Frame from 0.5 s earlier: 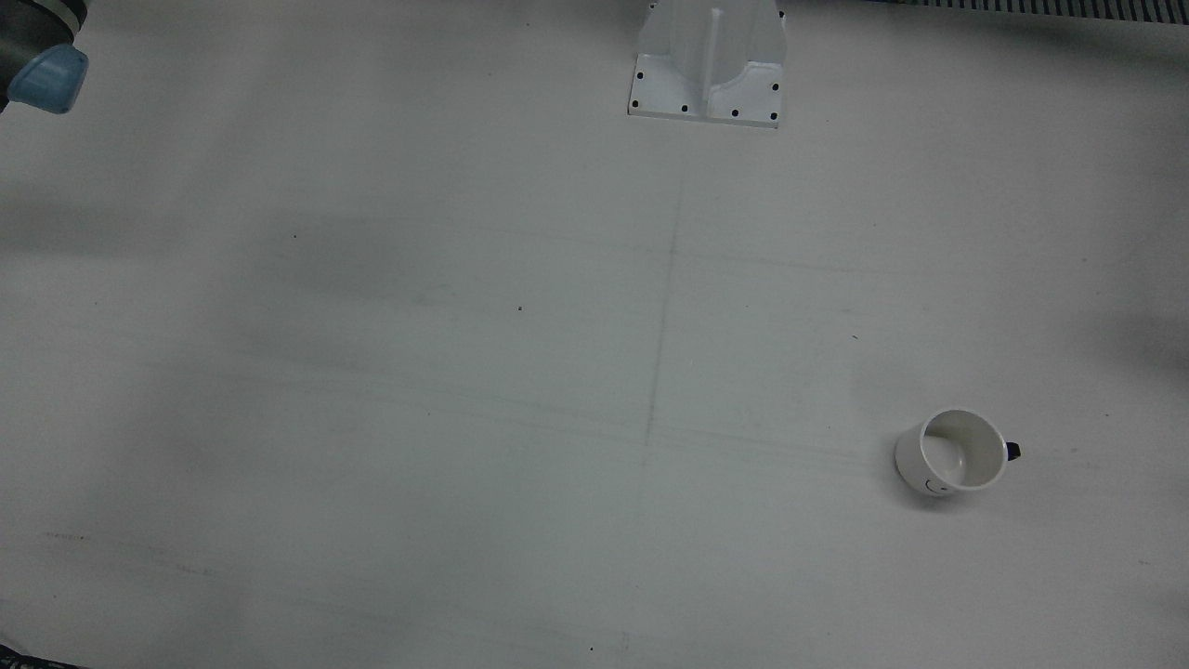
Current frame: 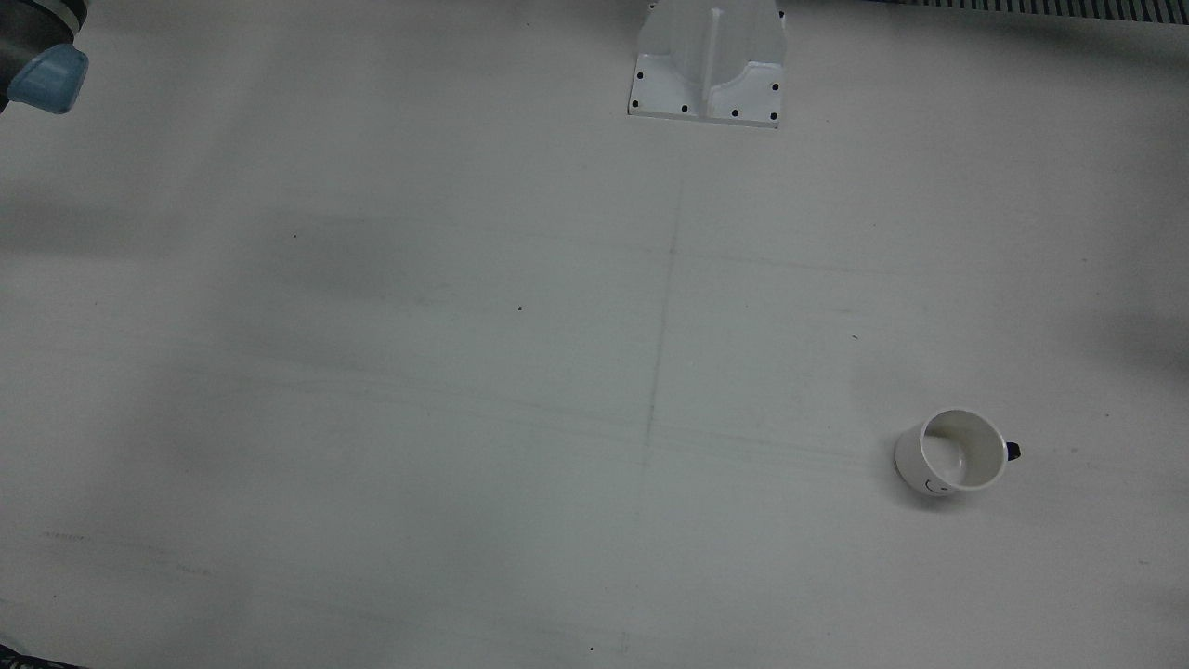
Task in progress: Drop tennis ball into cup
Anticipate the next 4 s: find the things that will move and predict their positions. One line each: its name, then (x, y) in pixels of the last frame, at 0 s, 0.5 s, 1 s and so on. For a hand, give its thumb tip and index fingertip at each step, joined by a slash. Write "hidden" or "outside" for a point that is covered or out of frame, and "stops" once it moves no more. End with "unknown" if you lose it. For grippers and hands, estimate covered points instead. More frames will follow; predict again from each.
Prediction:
yellow-green tennis ball: hidden hidden hidden (993, 415) (1009, 427) (1025, 439) (1032, 447) (984, 451) (951, 453)
five-fingered robot hand: outside outside outside (976, 378)/(931, 484) (990, 391)/(943, 499) (1005, 405)/(956, 514) (1010, 412)/(962, 518) (1011, 418)/(969, 516) (1011, 422)/(973, 515)

